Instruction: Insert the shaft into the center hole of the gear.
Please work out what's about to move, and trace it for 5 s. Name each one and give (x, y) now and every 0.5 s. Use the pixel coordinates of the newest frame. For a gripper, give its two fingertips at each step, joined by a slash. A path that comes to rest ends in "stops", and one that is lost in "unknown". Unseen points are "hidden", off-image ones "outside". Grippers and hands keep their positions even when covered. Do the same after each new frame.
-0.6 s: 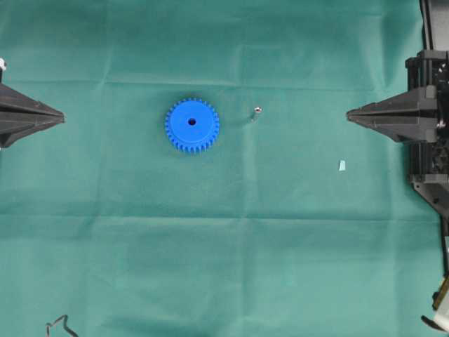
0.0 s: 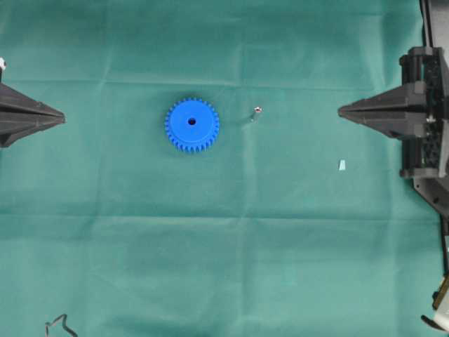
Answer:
small metal shaft: (257, 113) (257, 113) (257, 113) (257, 113) (257, 113) (257, 110) (258, 104) (233, 106) (191, 113) (188, 116) (188, 110)
robot's left gripper: (44, 119)/(43, 124) (44, 119)/(43, 124) (46, 120)/(46, 125) (47, 120)/(47, 126) (49, 121)/(48, 126) (50, 122)/(49, 127) stops
robot's right gripper: (348, 115)/(348, 113) (312, 137)/(314, 82) (266, 125)/(275, 83) (249, 127)/(259, 91) (250, 118)/(256, 100) (252, 113)/(255, 106) (255, 108)/(257, 99) (242, 113)/(244, 105) (188, 117)/(189, 108) (184, 121)/(186, 113) (183, 112)/(185, 103)

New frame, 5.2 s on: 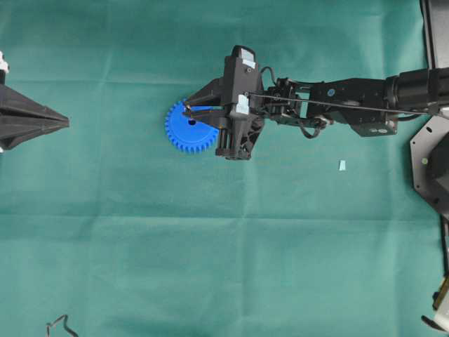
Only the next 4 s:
small metal shaft: (188, 110) (190, 112) (191, 115) (192, 118) stops
robot's right gripper: (183, 112)/(185, 103) (182, 116)/(184, 108) (184, 116)/(186, 108) (185, 122)/(187, 114) (184, 125)/(187, 113) (180, 132)/(189, 91) (222, 116)/(230, 68) (287, 118)/(293, 67) (301, 122)/(306, 72)

